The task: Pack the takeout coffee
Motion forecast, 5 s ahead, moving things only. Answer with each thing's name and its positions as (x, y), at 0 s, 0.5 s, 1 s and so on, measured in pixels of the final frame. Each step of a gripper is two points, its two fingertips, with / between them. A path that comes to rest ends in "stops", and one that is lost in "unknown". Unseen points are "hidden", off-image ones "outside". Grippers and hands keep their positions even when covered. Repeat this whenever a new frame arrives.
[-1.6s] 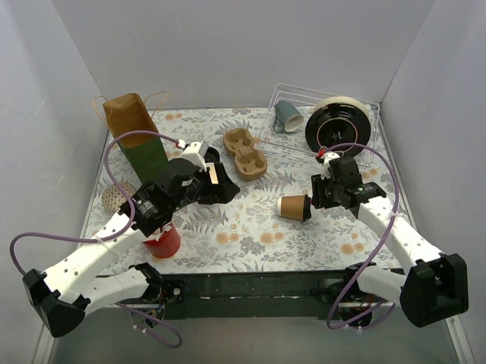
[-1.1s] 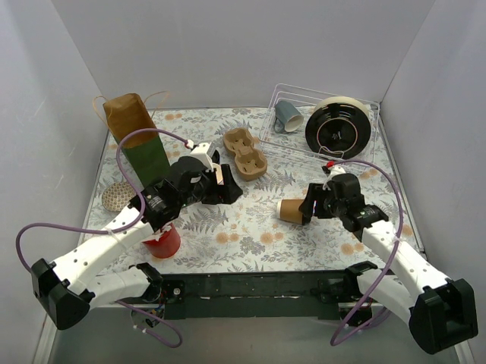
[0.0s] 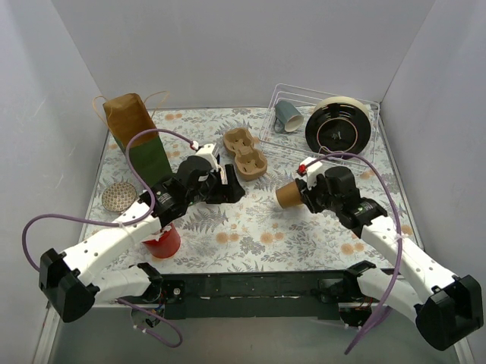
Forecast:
brown coffee cup with black lid: (292, 194) (291, 202) (289, 207) (284, 209) (287, 208) hidden hidden (279, 206) (273, 213) (272, 228) (269, 223)
robot's left gripper: (223, 191)/(244, 191) (226, 189)/(247, 185) (217, 186)/(237, 179) (216, 187)/(236, 181) (217, 187)/(237, 181) (218, 187)/(238, 184) (218, 187)/(238, 184) (219, 189)/(239, 188) (232, 188)/(248, 195) (244, 199)/(258, 207) (251, 206)/(264, 214)
robot's right gripper: (302, 198)/(307, 194) (293, 205)/(296, 199) (293, 218)/(295, 212) (286, 223)/(287, 217) (280, 229)/(281, 218) (283, 211)/(296, 197) (280, 216)/(291, 204) (284, 211)/(289, 206) (283, 221)/(287, 217) (282, 228)/(286, 226) (277, 222)/(281, 219)

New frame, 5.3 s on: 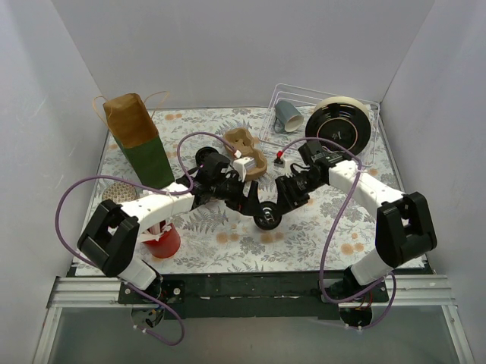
brown coffee cup with black lid: (267, 216) (267, 209) stops
robot's left gripper: (250, 207)/(264, 214) (252, 207)/(265, 213) (247, 198)/(262, 202) (248, 198)/(263, 201) (250, 198)/(264, 200) (252, 198)/(265, 200) (255, 199)/(267, 201) (251, 200)/(266, 202) (250, 181)/(272, 183) (204, 163)/(231, 159) (179, 182)/(208, 178)
robot's right gripper: (275, 215)/(282, 212) (273, 199)/(280, 196) (275, 194)/(283, 192) (279, 197)/(285, 196) (281, 202)/(285, 202) (282, 201)/(283, 201) (284, 202)/(285, 202) (282, 199)/(289, 199) (277, 195)/(291, 184) (260, 203)/(274, 184) (261, 211)/(273, 192)

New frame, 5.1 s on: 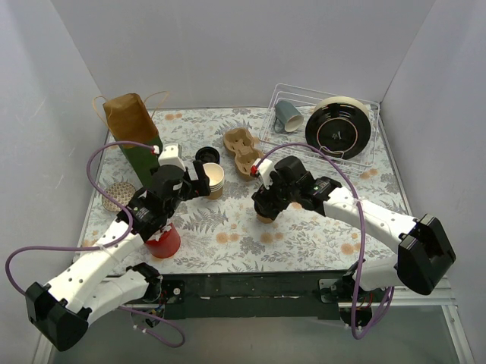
brown coffee cup with black lid: (267, 207) (272, 204) (304, 199) (340, 199) stops
green paper bag: (138, 141) (138, 141) (138, 141) (138, 141) (138, 141) (138, 141) (138, 141) (139, 140) (151, 130) (186, 86) (188, 99)
robot's left gripper: (180, 181)/(208, 177) (178, 180)/(207, 177) (177, 180)/(206, 177) (179, 178)/(208, 176) (179, 171)/(207, 168) (158, 139)/(193, 134) (137, 119)/(166, 110) (152, 128)/(166, 125) (157, 118)/(159, 118) (171, 87)/(173, 87) (174, 110)/(175, 112)
robot's right gripper: (261, 210)/(273, 192) (261, 209)/(273, 193) (303, 188)/(321, 181) (332, 192)/(353, 190) (332, 188)/(359, 187) (306, 172)/(327, 168) (282, 194)/(299, 185) (283, 189)/(300, 180) (282, 187)/(299, 178) (282, 180)/(302, 172) (280, 170)/(297, 165)

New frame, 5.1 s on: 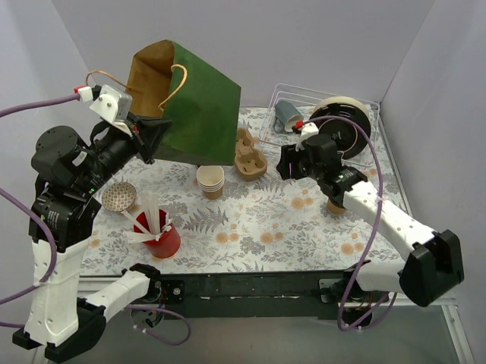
green paper bag: (186, 107) (157, 120) (132, 130) (138, 142) (142, 149) (145, 151) stops
robot's left gripper: (170, 118)/(172, 120) (147, 129)/(149, 129) (138, 134)/(141, 133) (145, 141)/(147, 141) (152, 147)/(154, 147) (158, 150)/(160, 150) stops
robot's right gripper: (277, 167)/(292, 163) (265, 158)/(276, 155) (260, 158)/(268, 154) (259, 158)/(264, 156) (257, 155)/(263, 153) (258, 158)/(262, 156) (258, 157)/(261, 156) (257, 157)/(261, 156) (249, 150)/(260, 146) (228, 149)/(235, 144) (229, 152)/(233, 149)

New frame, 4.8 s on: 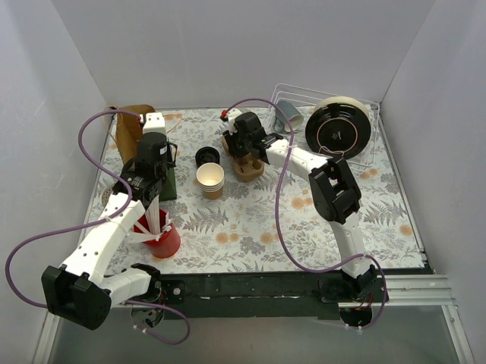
cardboard cup carrier: (243, 155) (243, 155) (243, 156) (241, 157) (241, 160) (237, 162) (234, 163) stops
black plastic lid: (207, 157) (207, 157) (207, 157) (207, 157) (207, 157) (194, 158) (188, 158) stops
robot's right gripper: (230, 151)/(234, 149) (230, 151)/(233, 150) (232, 151)/(232, 150) (230, 149)/(231, 148) (231, 153)/(232, 152) (233, 148)/(236, 146) (236, 175)/(241, 168) (242, 192)/(244, 181) (242, 185)/(243, 178) (242, 178)/(242, 178) (243, 183)/(243, 178)

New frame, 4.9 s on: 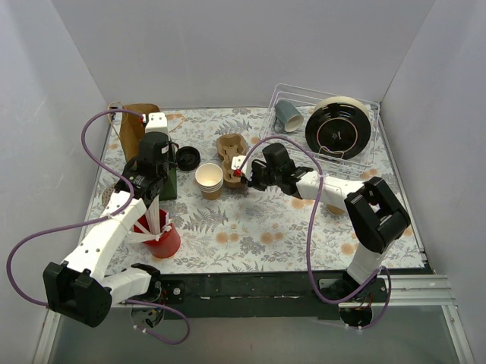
robot's right gripper: (243, 183)/(243, 178) (243, 181)/(243, 179) (242, 180)/(242, 180) (241, 178)/(241, 178) (240, 175)/(240, 175) (241, 166)/(241, 166) (237, 164)/(238, 162) (238, 183)/(238, 175) (239, 181)/(239, 175) (240, 180)/(240, 173) (238, 176)/(238, 169)

